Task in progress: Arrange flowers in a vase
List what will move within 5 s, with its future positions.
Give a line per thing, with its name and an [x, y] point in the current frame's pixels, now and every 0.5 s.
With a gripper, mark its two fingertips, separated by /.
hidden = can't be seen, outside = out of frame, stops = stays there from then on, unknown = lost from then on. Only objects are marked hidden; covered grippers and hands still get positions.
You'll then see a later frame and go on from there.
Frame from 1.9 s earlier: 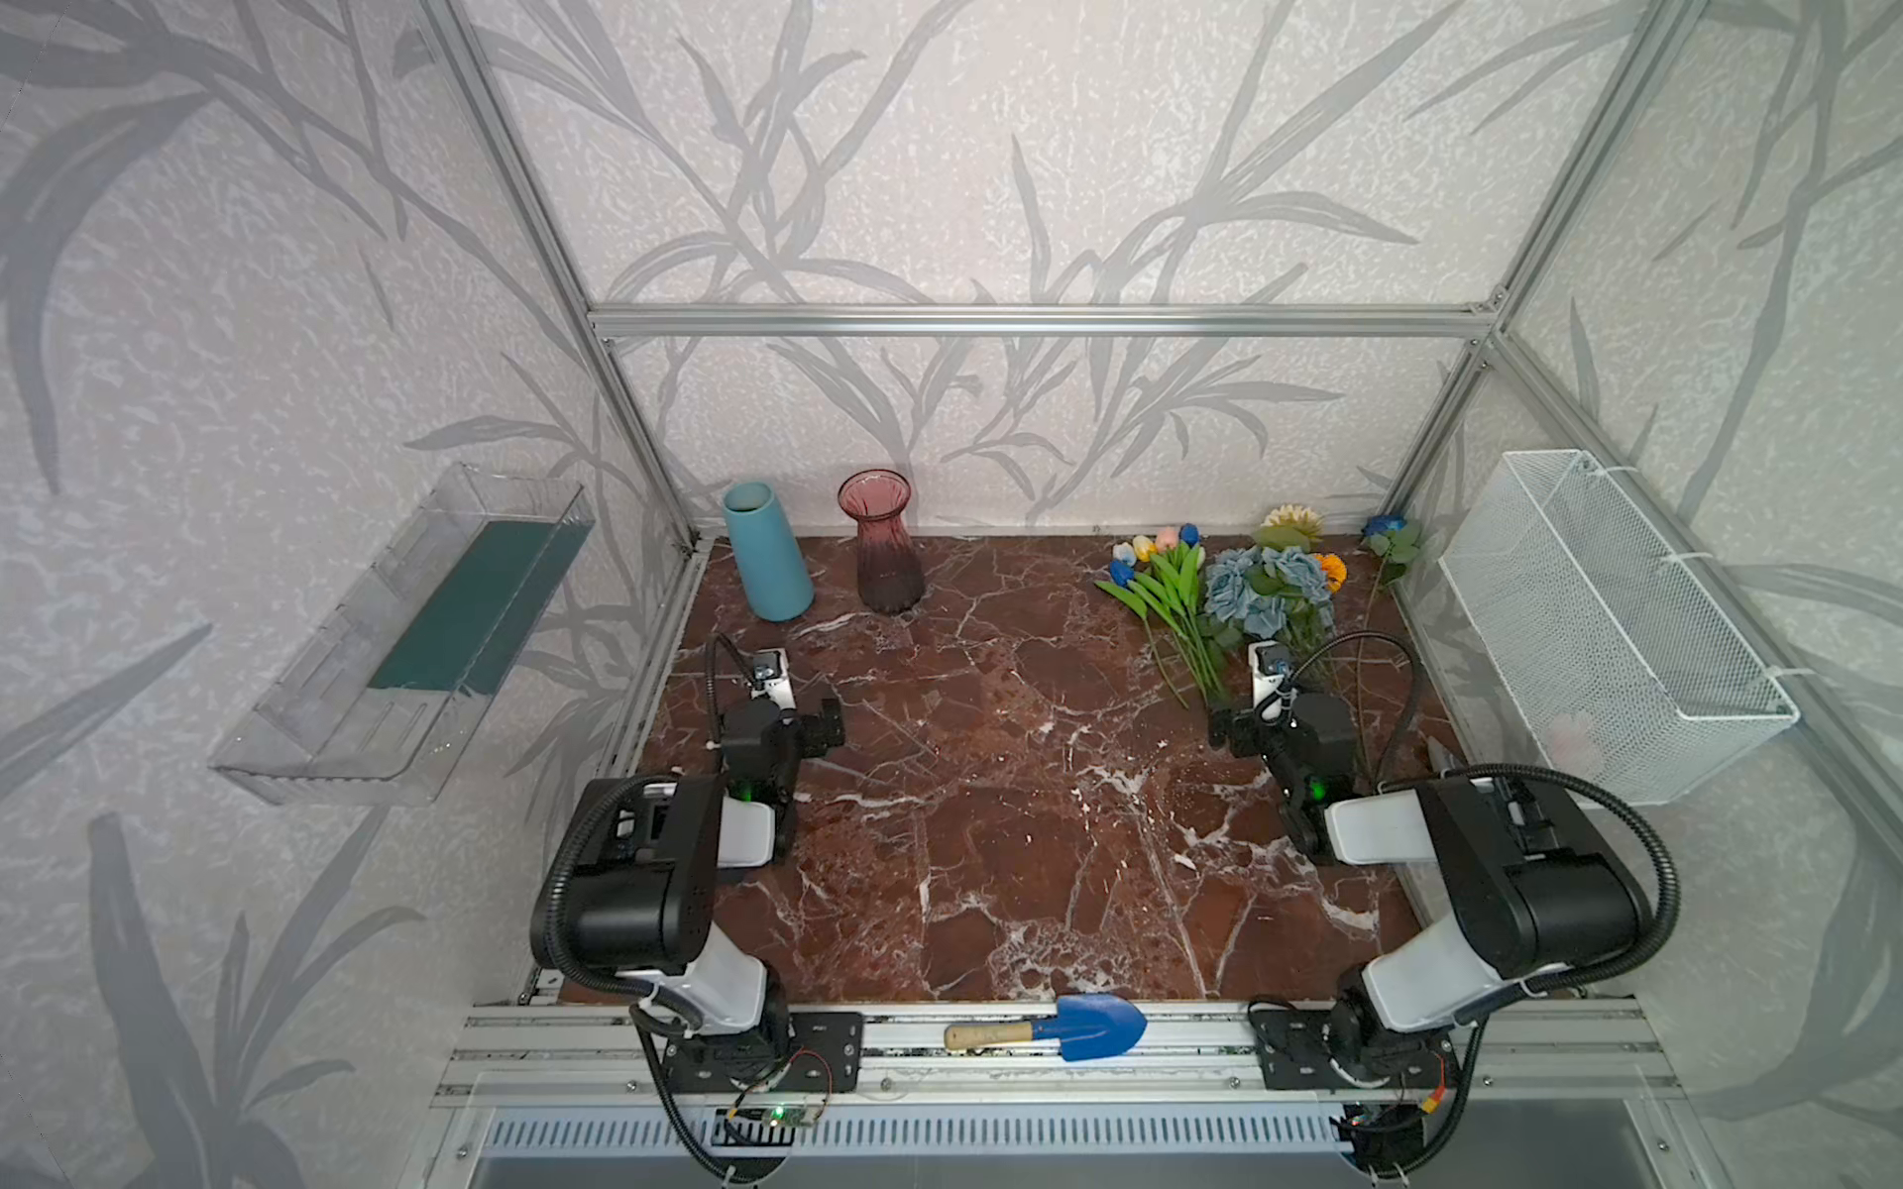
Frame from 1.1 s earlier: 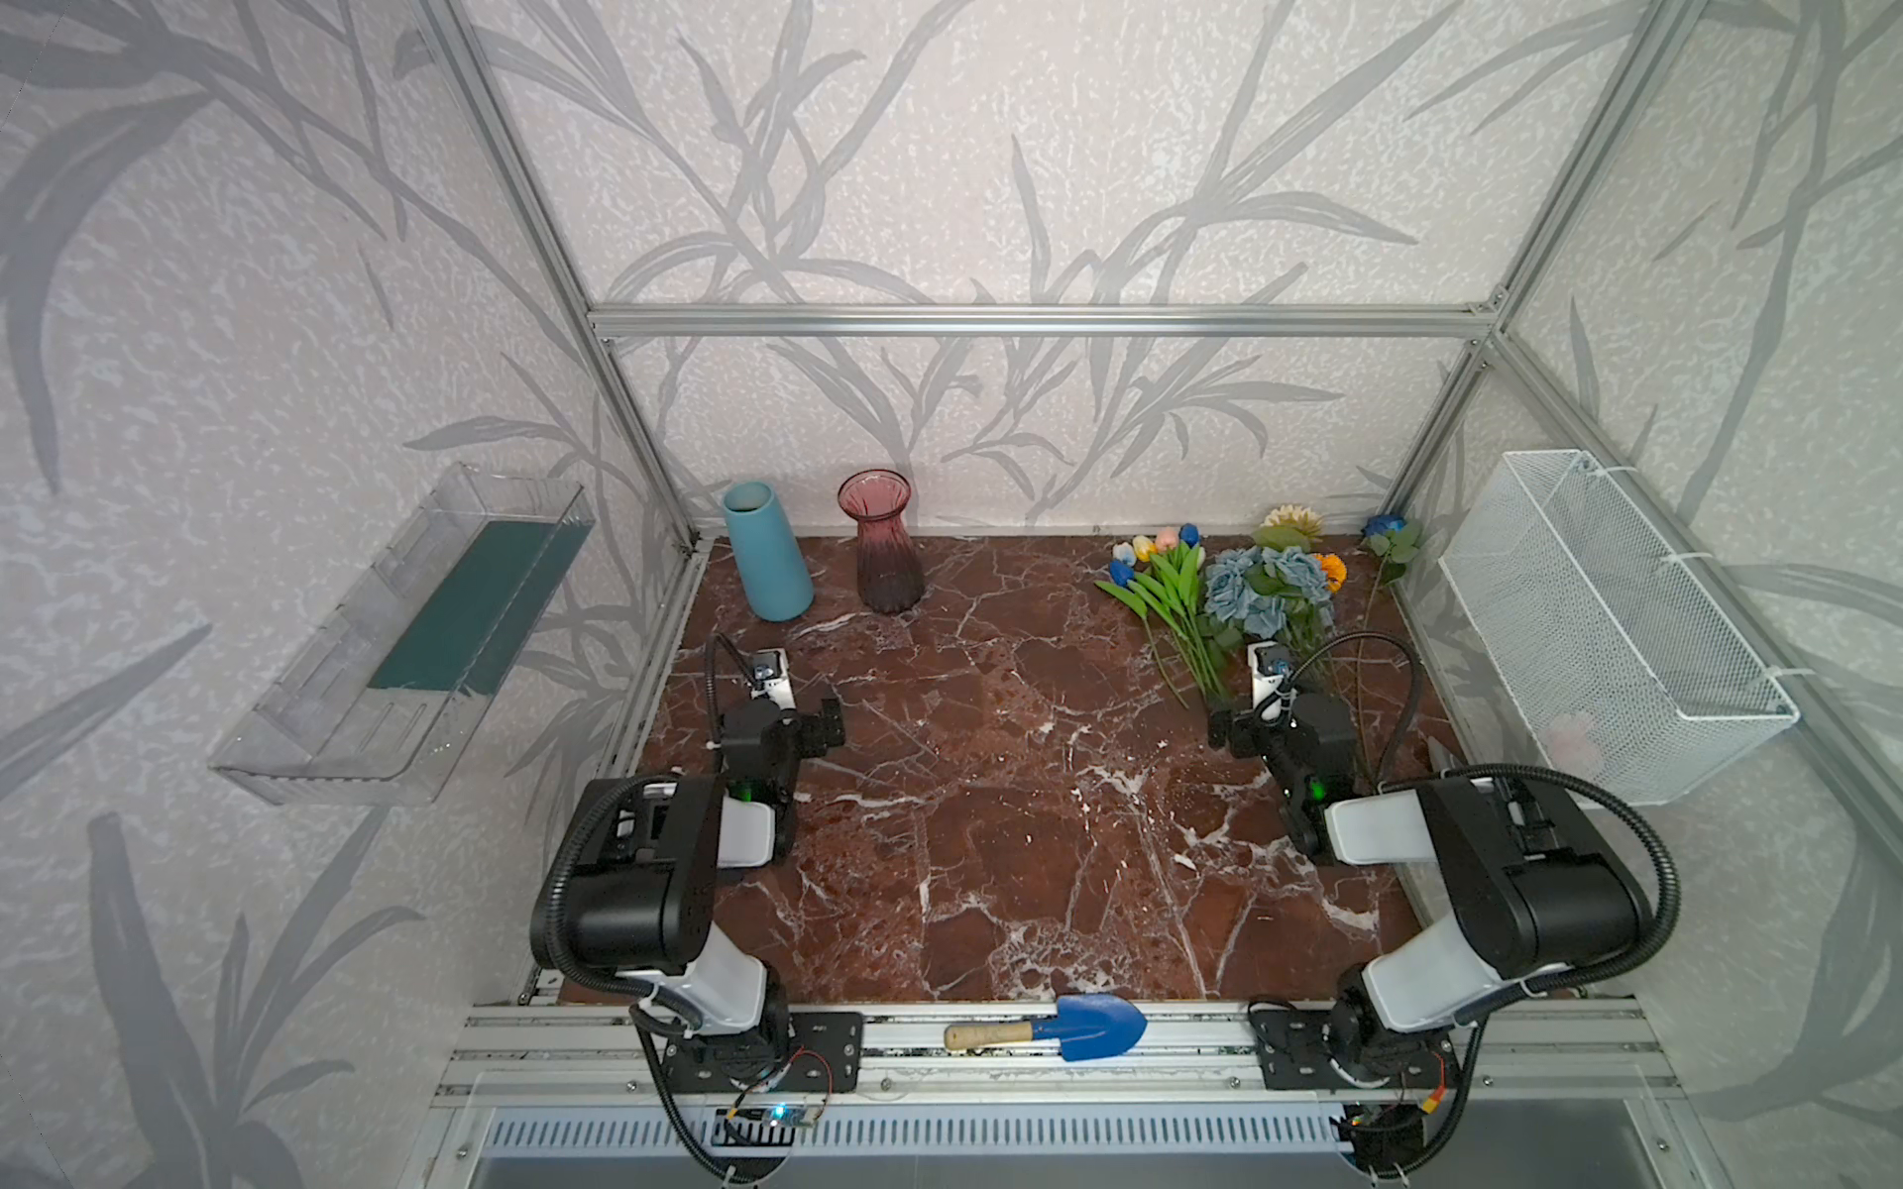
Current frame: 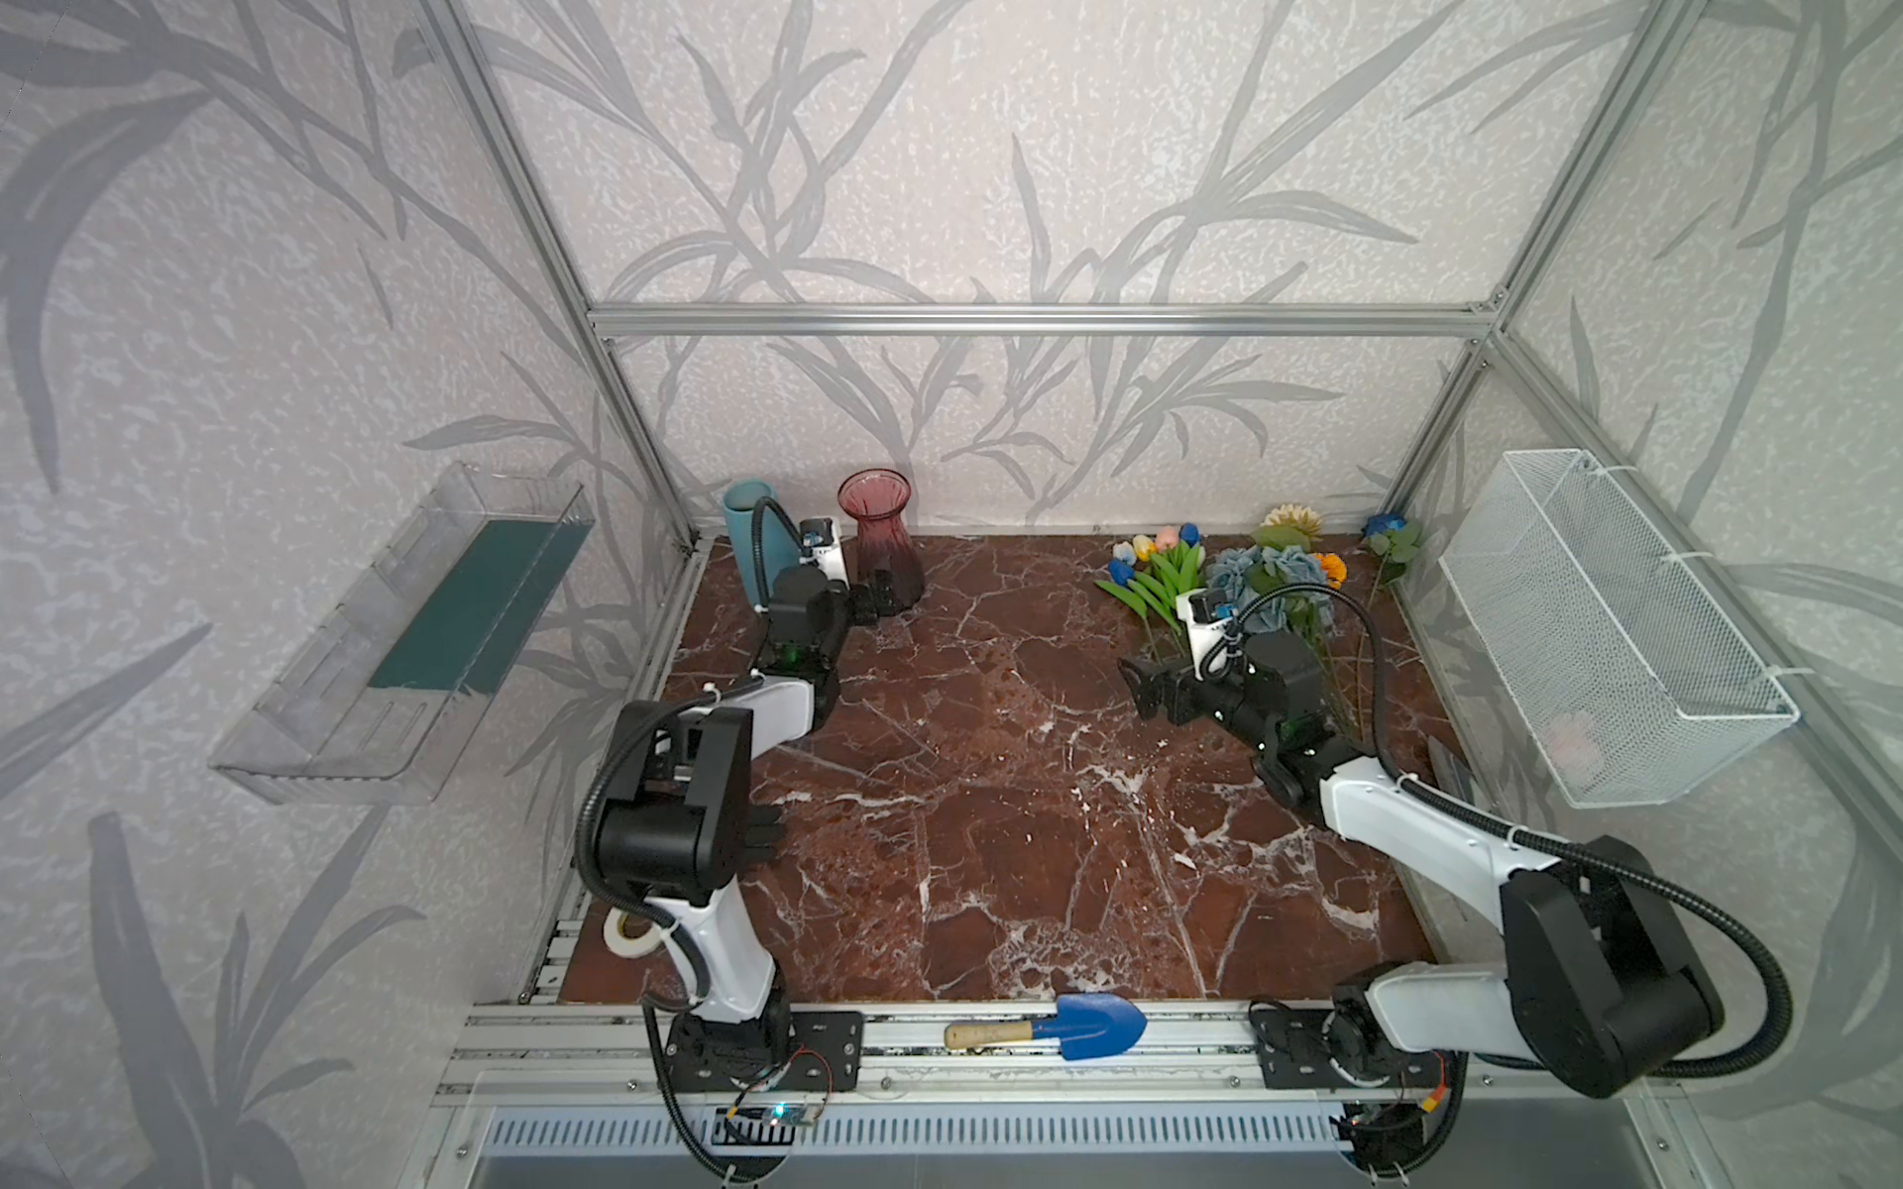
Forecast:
red glass vase: [880, 544] [881, 541] [882, 538] [902, 556] [995, 660] [1032, 699] stops
robot's left gripper: [818, 558]/[884, 559] [839, 523]/[900, 524] [856, 500]/[905, 504] [865, 497]/[905, 503] [956, 588]/[995, 604] [1033, 648]/[1067, 679] [1018, 641]/[1070, 690] [975, 626]/[1037, 679] [942, 693]/[1002, 748] stops
robot's right gripper: [1120, 661]/[1178, 637] [1116, 672]/[1170, 643] [1125, 678]/[1179, 646] [1130, 676]/[1185, 645] [1162, 622]/[1214, 614] [1159, 630]/[1203, 622] [1150, 638]/[1189, 630] [1127, 633]/[1154, 628] [1132, 653]/[1155, 648] [1129, 632]/[1141, 630] [1131, 647]/[1132, 647]

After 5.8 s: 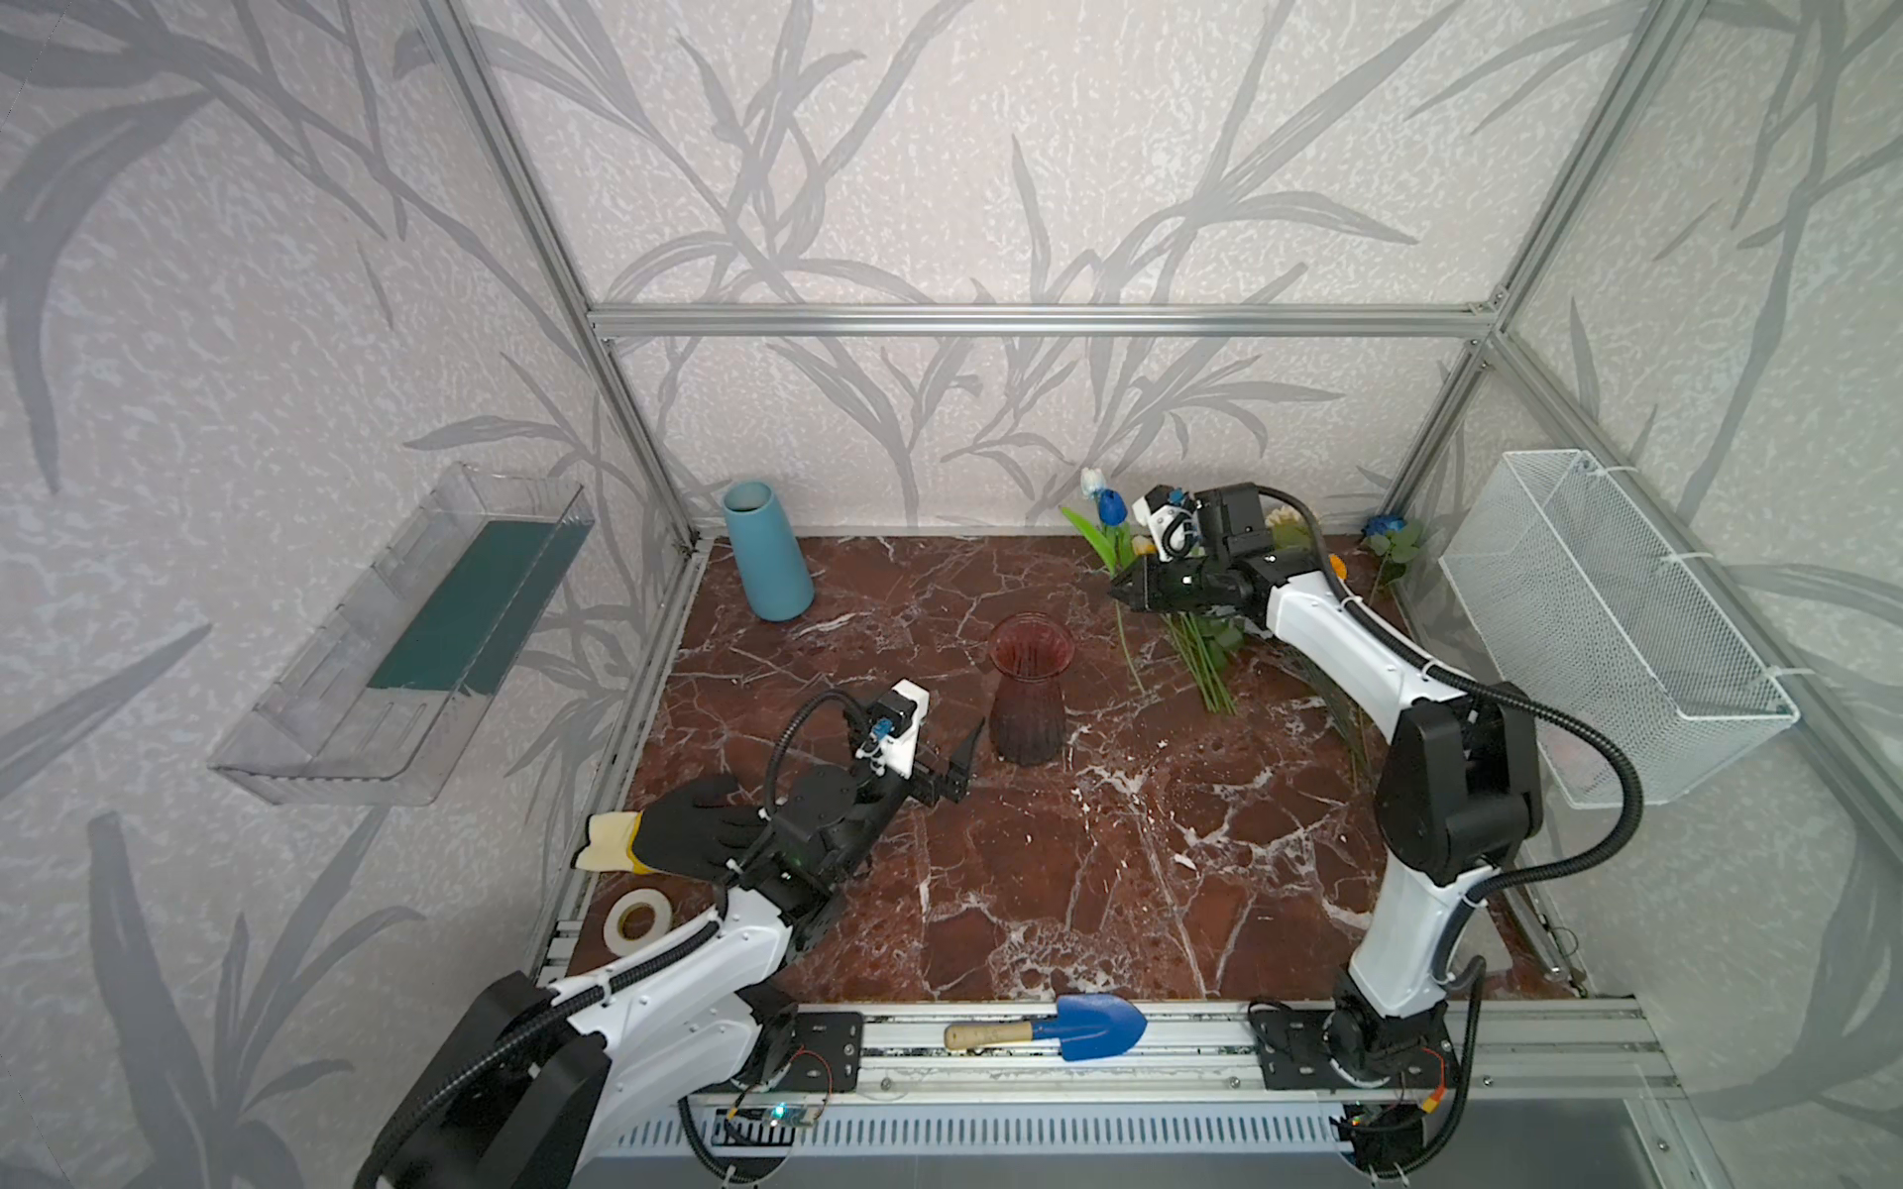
white tulip: [1112, 559] [1097, 553] [1132, 499] [1135, 522] [1048, 502] [1023, 502] [1017, 571] [1013, 636] stops
blue tulip: [1118, 559] [1100, 547] [1122, 498] [1123, 600] stops
robot's right gripper: [1108, 589]/[1109, 589] [1096, 577]/[1096, 578] [1125, 518]/[1125, 519] [1149, 558]/[1149, 558] [1042, 558]/[1043, 557] [1018, 534]/[1018, 534] [1022, 601]/[1022, 601] [1026, 633]/[1042, 617] [1148, 550]/[1170, 543] [1167, 648]/[1178, 647] [1203, 668]/[1214, 668]

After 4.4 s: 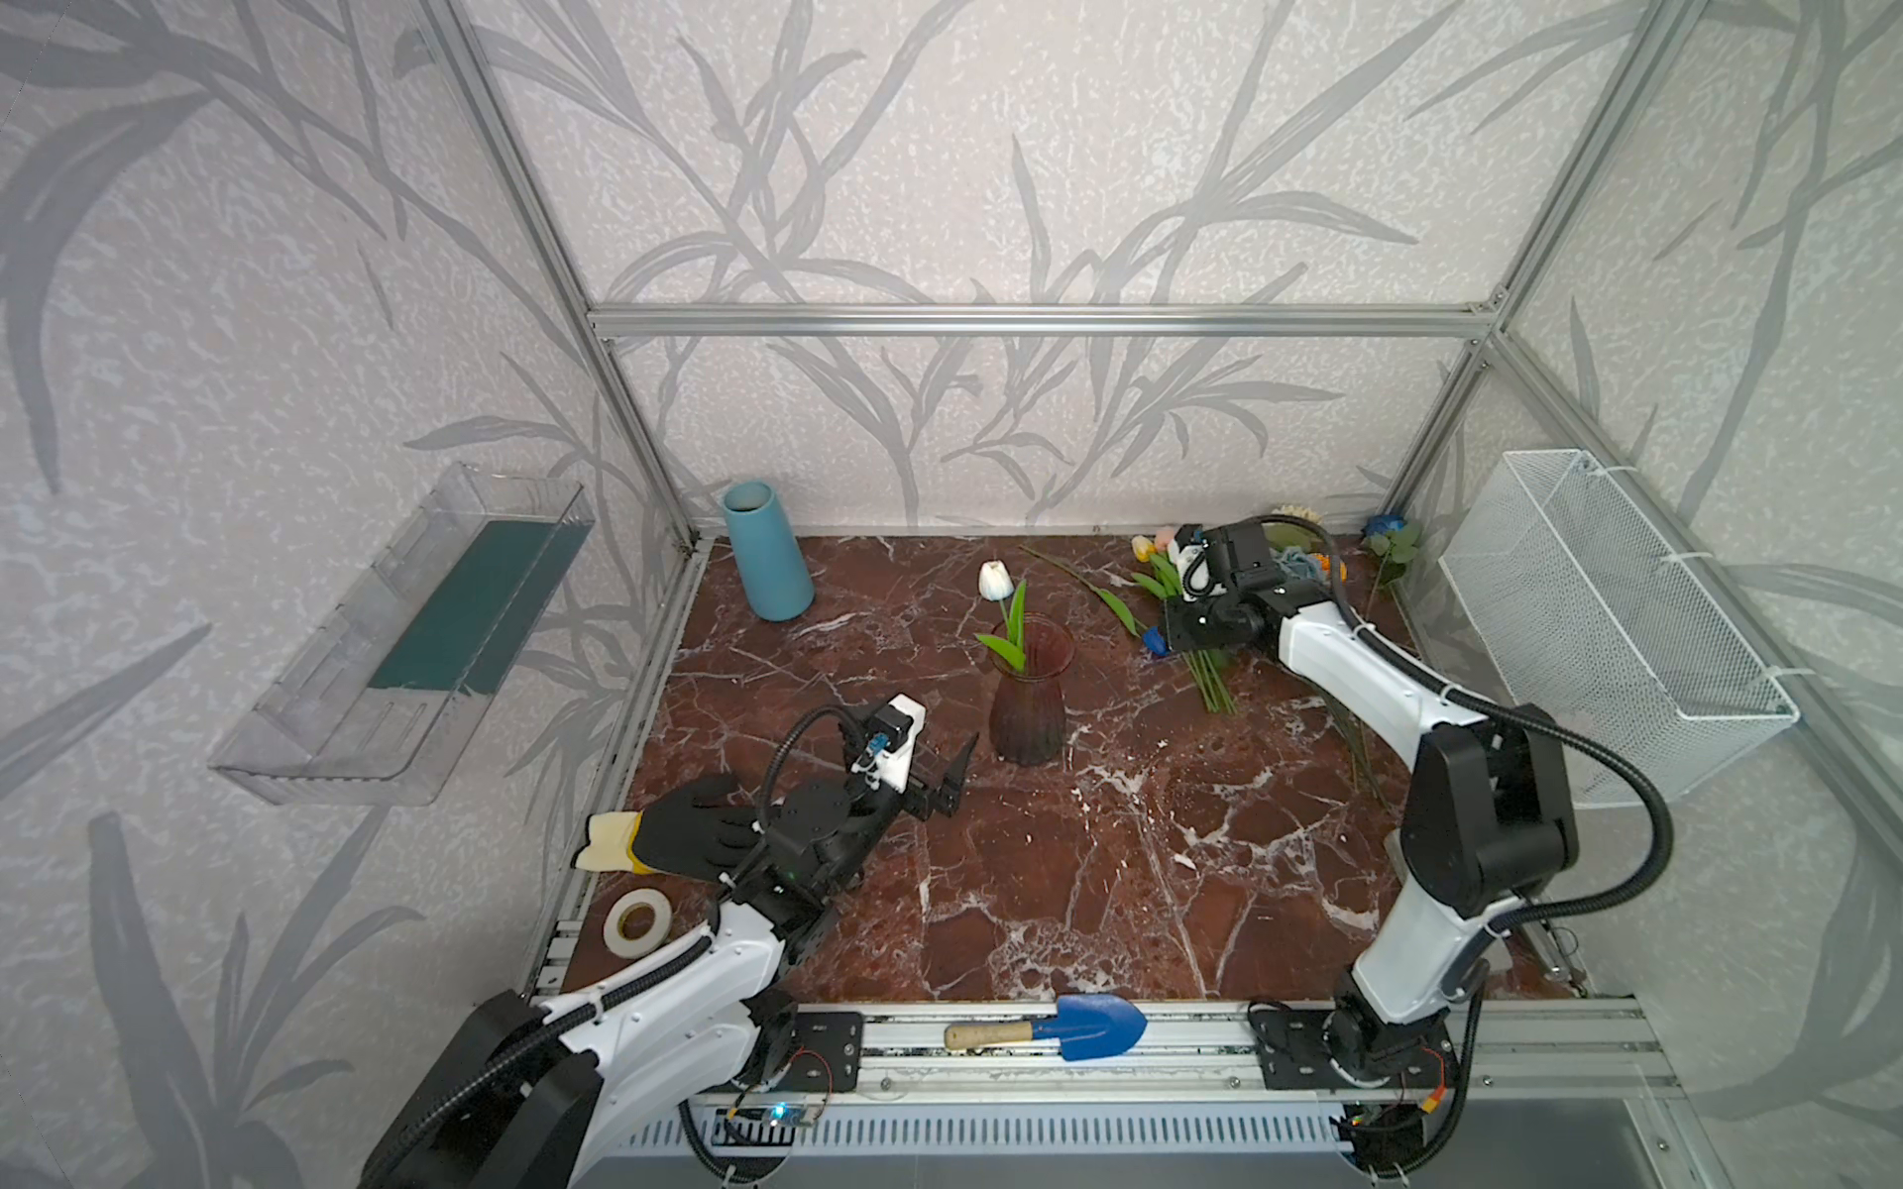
pink tulip: [1183, 603] [1183, 603] [1183, 603] [1183, 603] [1183, 603] [1185, 603] [1186, 603] [1181, 587] [1172, 577] [1112, 491] [1053, 459]
robot's right gripper: [1157, 622]/[1168, 621] [1200, 666]/[1211, 665] [1200, 670]/[1207, 670] [1201, 677]/[1203, 677] [1197, 676]/[1197, 676] [1198, 661]/[1213, 661] [1204, 673]/[1206, 673] [1195, 660]/[1196, 660] [1183, 659]/[1183, 659] [1113, 612]/[1113, 611] [1015, 576]/[1015, 576]

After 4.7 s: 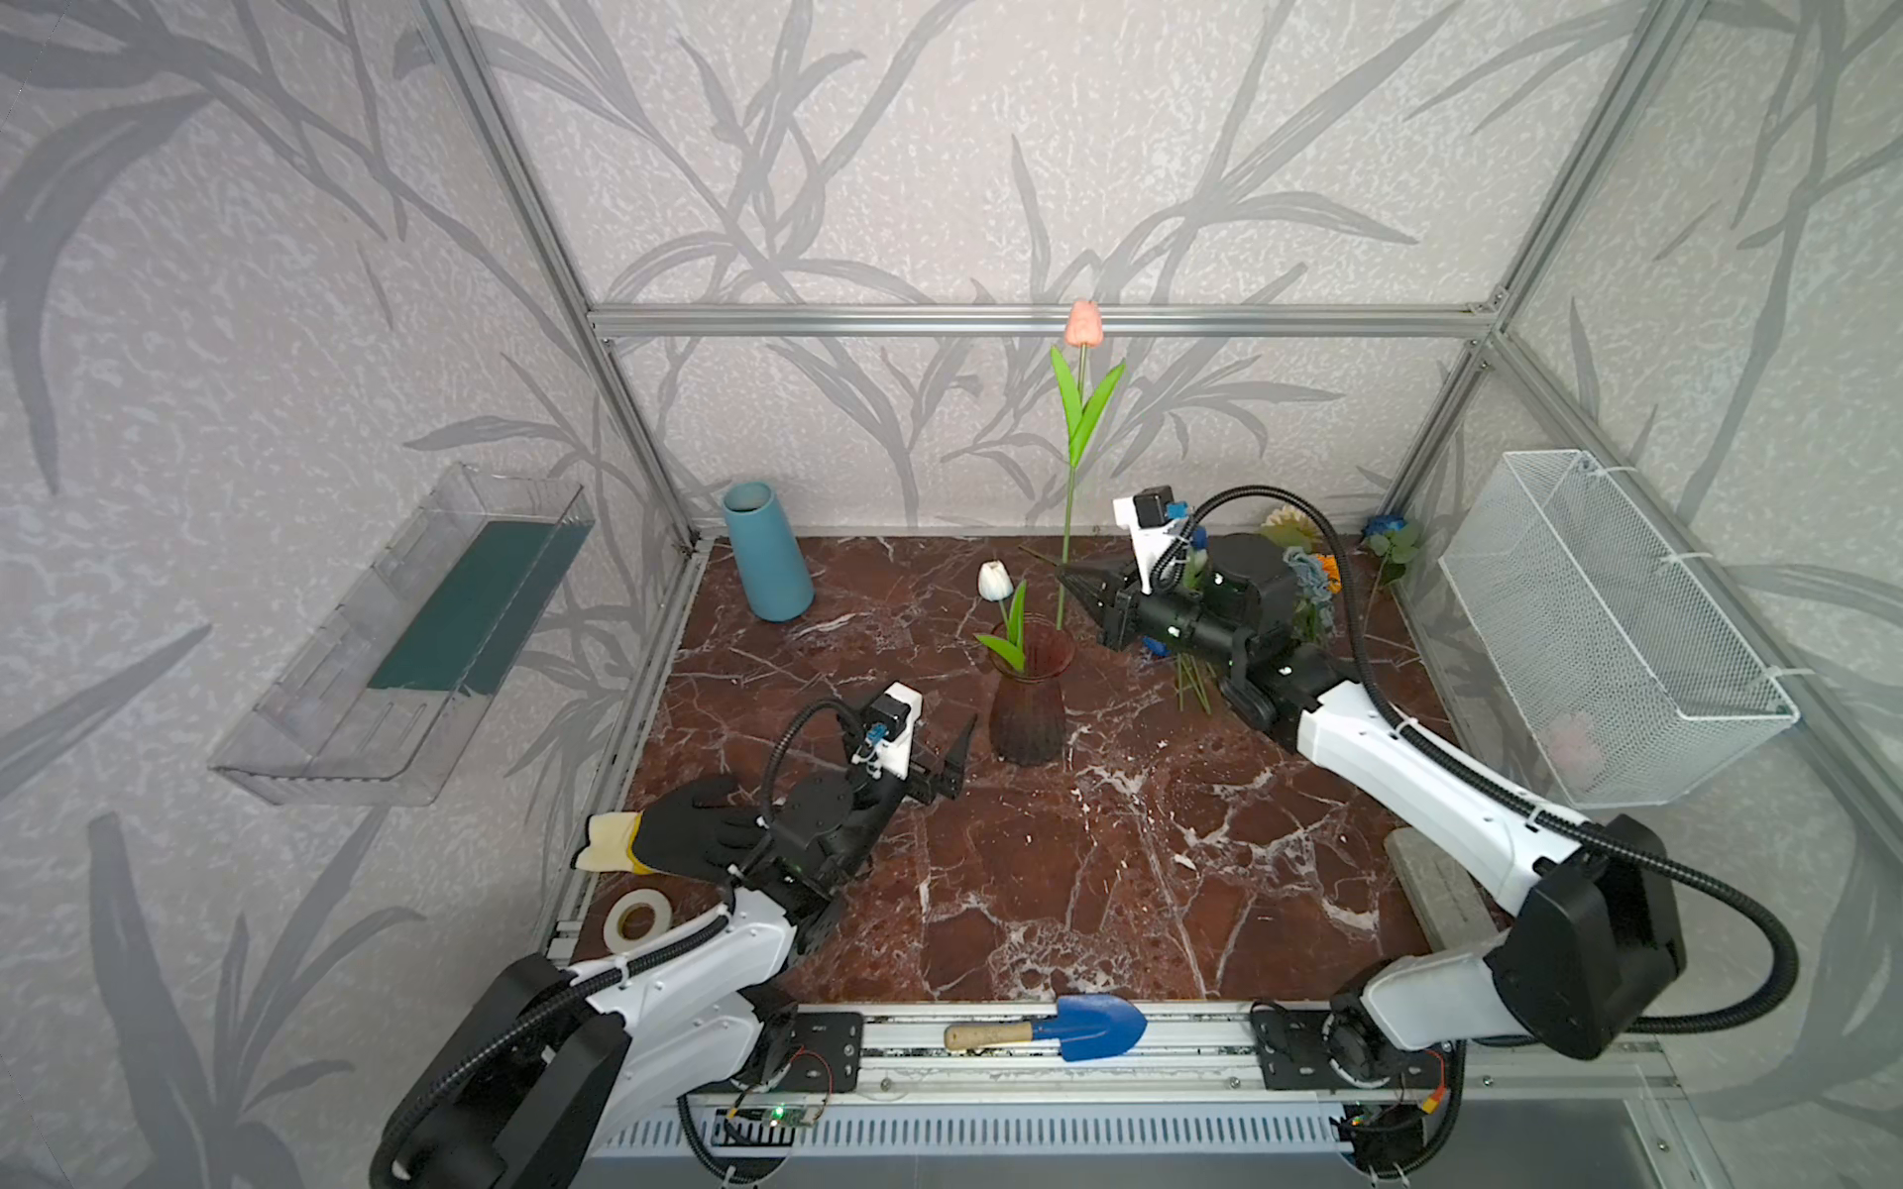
pink tulip: [1076, 434] [1038, 476] [1036, 540] [1035, 604] [1035, 621] stops
robot's left gripper: [903, 677]/[974, 715] [899, 675]/[971, 714] [902, 678]/[973, 717] [902, 678]/[973, 717] [894, 673]/[968, 713] [912, 684]/[981, 727] [943, 697]/[1003, 751] [941, 697]/[1001, 751] [935, 694]/[997, 747] stops
robot's right gripper: [1062, 572]/[1062, 572] [1023, 596]/[1023, 596] [1028, 625]/[1032, 620] [1043, 634]/[1056, 621] [1151, 567]/[1171, 557] [1165, 638]/[1182, 636] [1174, 661]/[1191, 661] [1169, 662]/[1181, 662] [1173, 660]/[1182, 660] [1179, 660]/[1180, 660] [1187, 634]/[1187, 634]

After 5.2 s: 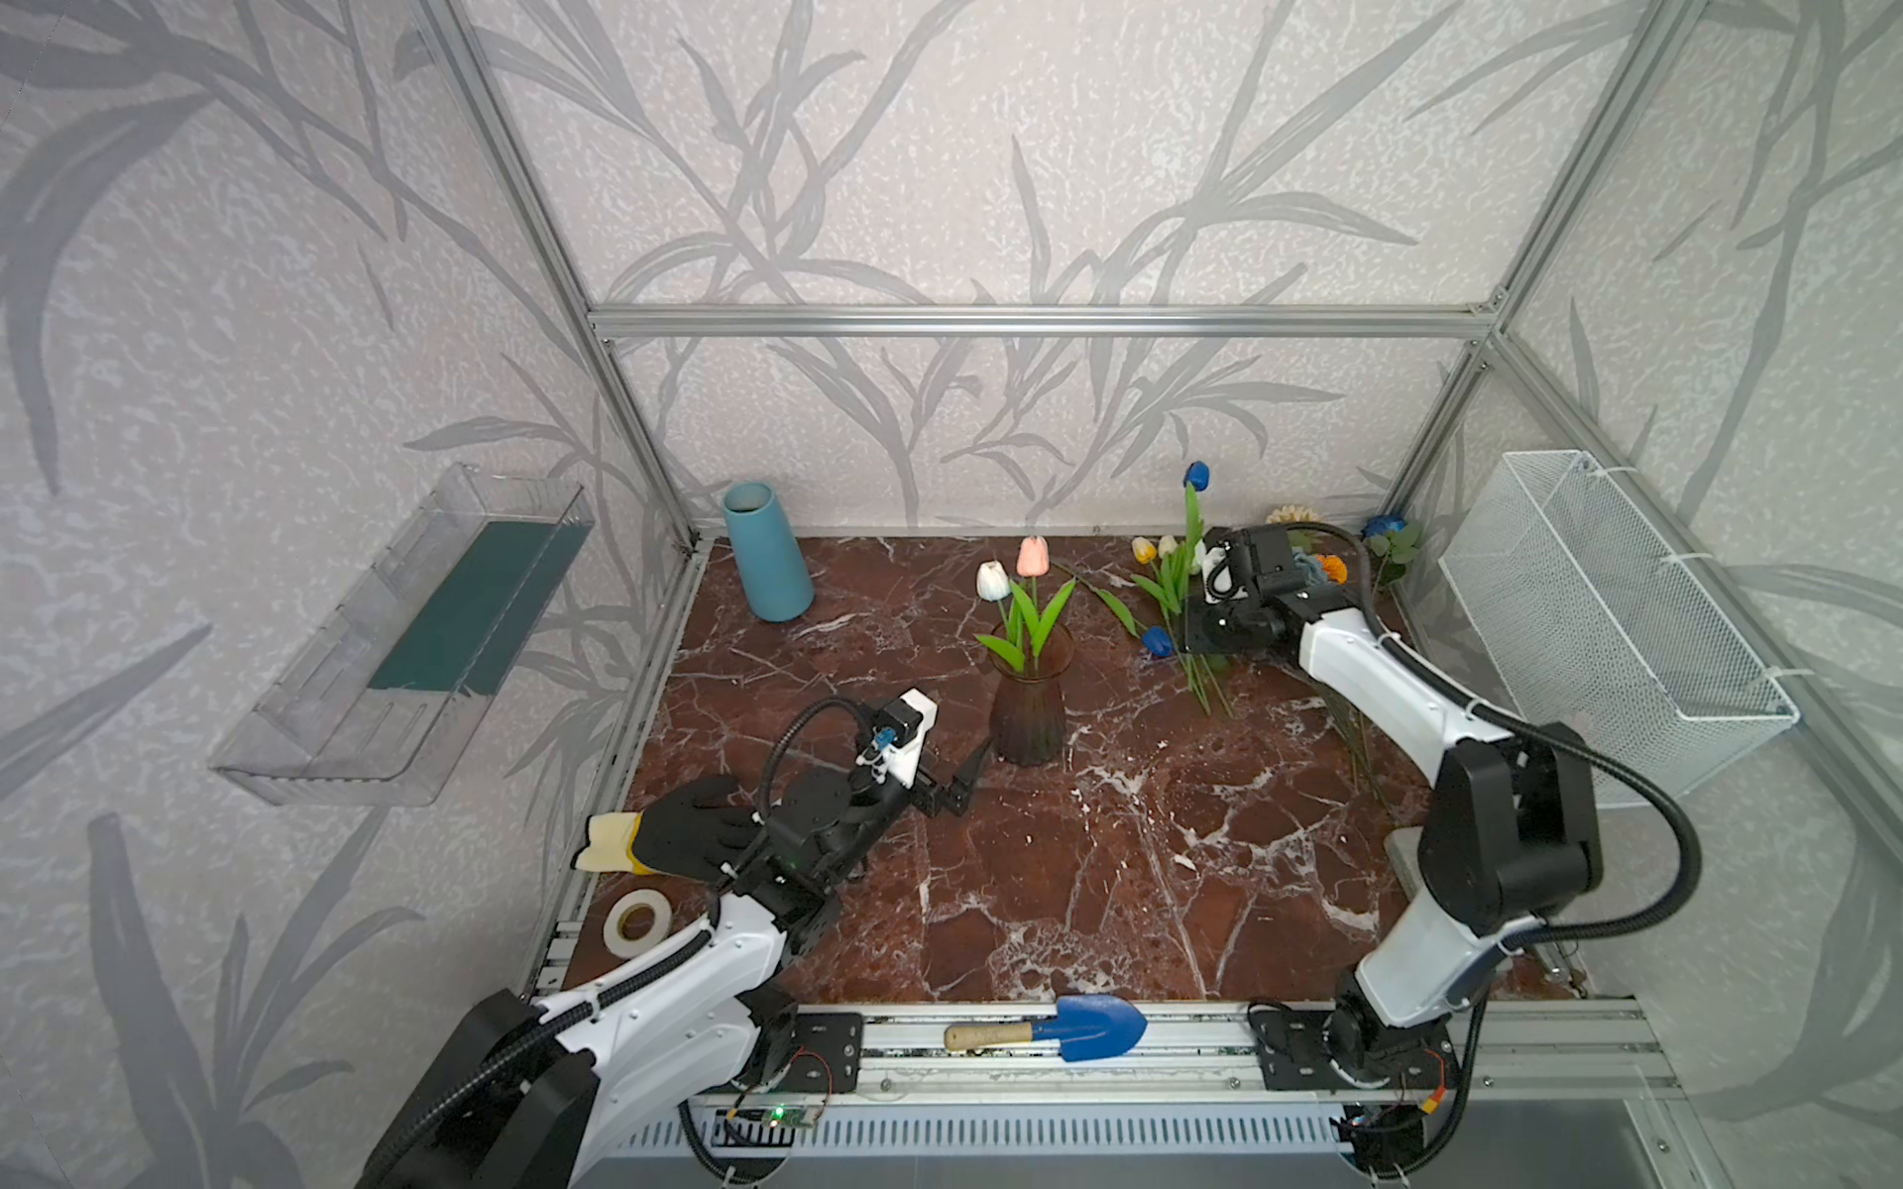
blue tulip: [1195, 553] [1139, 467] [1069, 484] [1030, 514] [1024, 547] [1011, 651] stops
robot's right gripper: [1182, 628]/[1182, 628] [1114, 587]/[1114, 587] [1026, 591]/[1026, 591] [1021, 623]/[1021, 623] [1028, 634]/[1031, 630] [1037, 650]/[1051, 635] [1116, 587]/[1136, 575] [1181, 633]/[1195, 631] [1186, 659]/[1200, 657] stops

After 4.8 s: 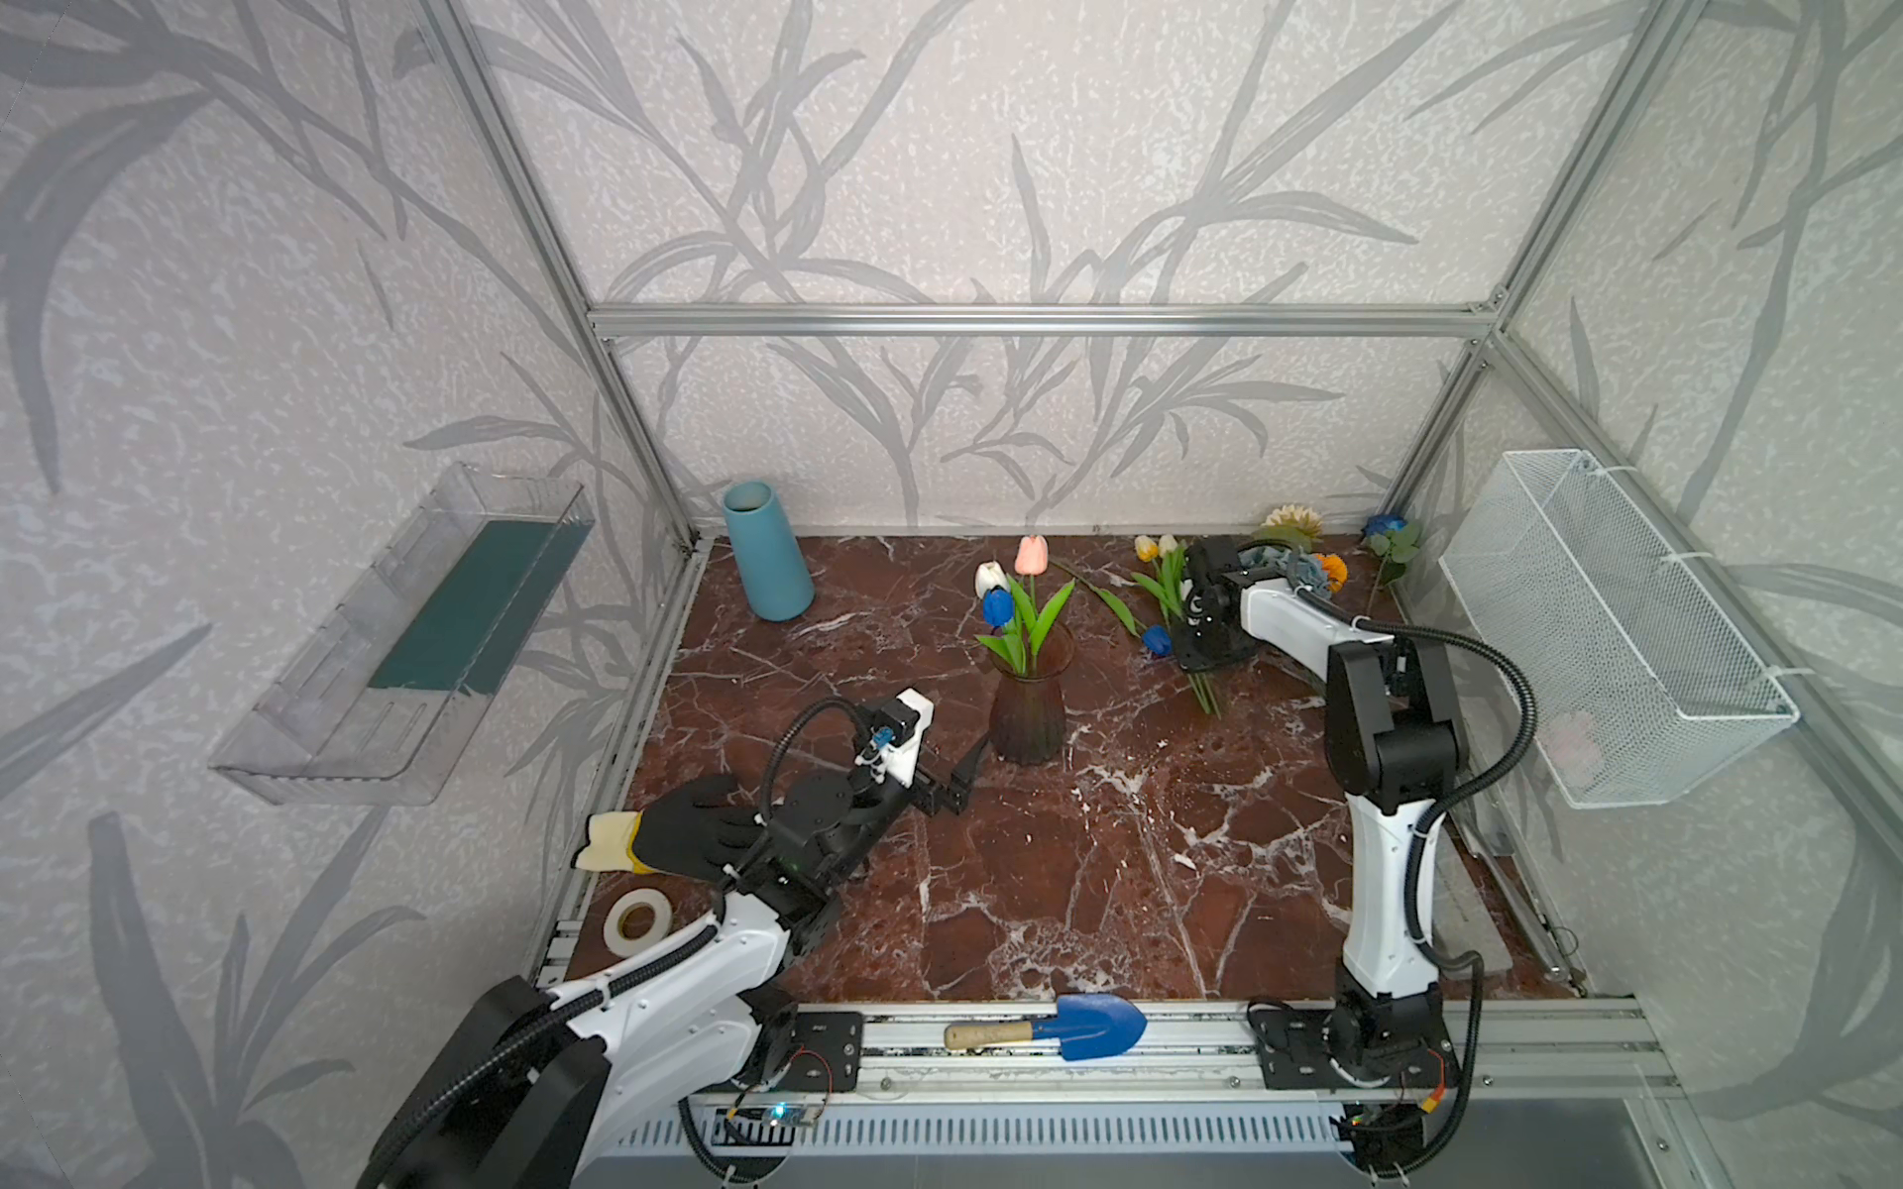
yellow tulip: [1171, 609] [1175, 609] [1169, 575] [1164, 527] [1134, 486] [1065, 502] [1033, 546] [1028, 594] [1041, 624] stops
robot's right gripper: [1196, 662]/[1200, 661] [1192, 661]/[1192, 661] [1190, 631]/[1190, 631] [1181, 622]/[1182, 622] [1127, 593]/[1128, 593] [1037, 603]/[1037, 603] [1039, 617]/[1039, 617] [1035, 655]/[1048, 641] [1070, 640]/[1089, 622] [1172, 585]/[1190, 582] [1173, 643]/[1183, 642]

